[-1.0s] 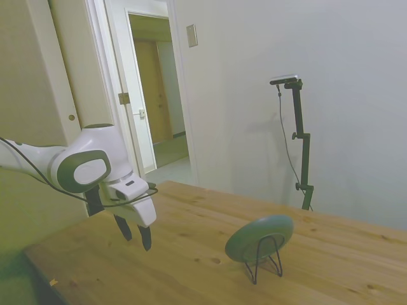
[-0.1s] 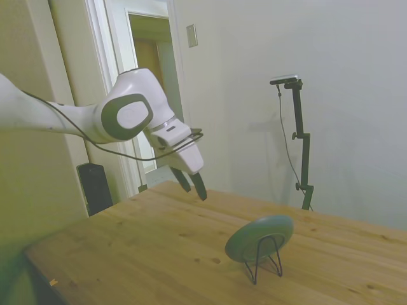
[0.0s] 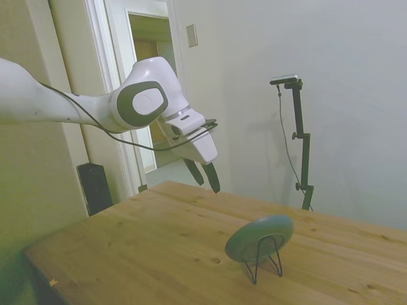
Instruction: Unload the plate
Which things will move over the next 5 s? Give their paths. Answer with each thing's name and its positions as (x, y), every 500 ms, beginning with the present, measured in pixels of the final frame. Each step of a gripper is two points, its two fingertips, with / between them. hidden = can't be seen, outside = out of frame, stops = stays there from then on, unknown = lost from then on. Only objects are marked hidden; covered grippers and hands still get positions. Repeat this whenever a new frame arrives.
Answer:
green plate: (259, 239) (259, 239) (259, 239) (259, 239) (259, 239) (259, 239) (259, 239) (230, 222) (200, 206) (170, 197) (173, 220)
black wire plate stand: (263, 259) (263, 259) (263, 259) (263, 259) (263, 259) (263, 259) (263, 259) (257, 257) (251, 255) (246, 254) (246, 254)
gripper: (214, 192)/(199, 185) (227, 186)/(214, 181) (250, 203)/(236, 199) (260, 222)/(244, 216) (260, 228)/(244, 222) (264, 229)/(249, 224) (261, 231)/(255, 229) (258, 227)/(258, 227) (228, 190)/(228, 190) (183, 198)/(183, 198) (189, 222)/(189, 222)

